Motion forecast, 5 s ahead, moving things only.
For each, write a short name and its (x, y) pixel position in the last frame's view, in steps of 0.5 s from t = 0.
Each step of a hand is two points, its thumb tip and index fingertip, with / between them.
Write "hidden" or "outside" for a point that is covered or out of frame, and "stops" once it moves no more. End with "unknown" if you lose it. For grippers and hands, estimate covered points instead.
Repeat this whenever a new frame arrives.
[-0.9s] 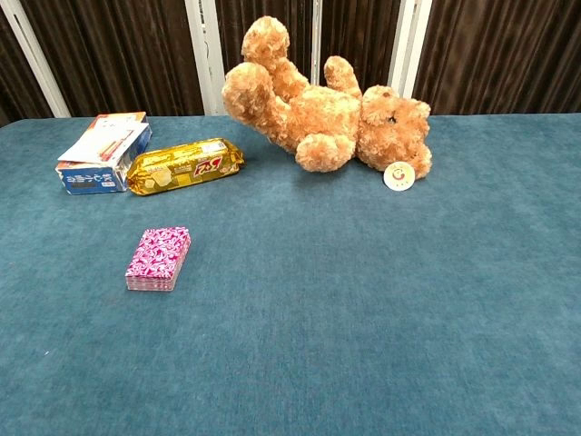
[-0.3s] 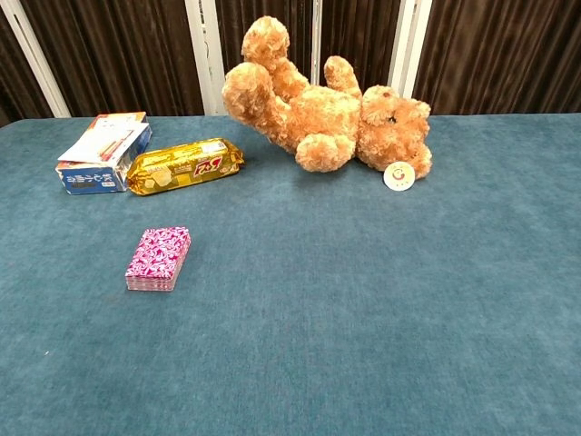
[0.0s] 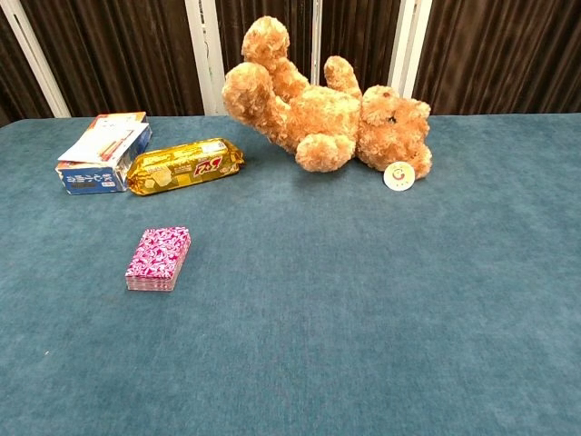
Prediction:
pink patterned stack of playing cards: (159, 253) (159, 253) (159, 253) (160, 257) (164, 248) (84, 246) (62, 270) (57, 274) stops
pink patterned stack of playing cards: (159, 260) (159, 260) (159, 260) (159, 260) (164, 260) (164, 260) (164, 260) (164, 260) (164, 260) (164, 260) (176, 256)
left robot hand: outside (64, 284)/(120, 200) (121, 284)/(165, 210) (138, 288)/(173, 229) (145, 278)/(180, 221) (63, 279)/(105, 216) (29, 308)/(84, 229) (45, 289)/(99, 208) (110, 286)/(154, 214) (140, 294)/(178, 232) (156, 286)/(189, 229)

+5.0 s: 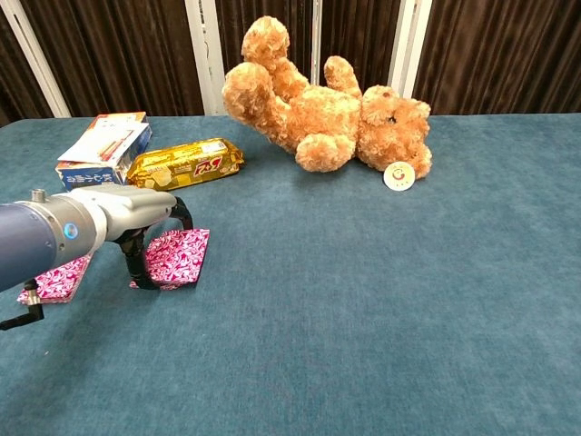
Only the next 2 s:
pink patterned stack of playing cards: (176, 256) (161, 243) (201, 279) (227, 303) (231, 306)
left robot hand: (156, 286)/(189, 229) (135, 276)/(175, 213) (172, 313)/(219, 242) (189, 333)/(243, 251) (182, 329)/(241, 238)

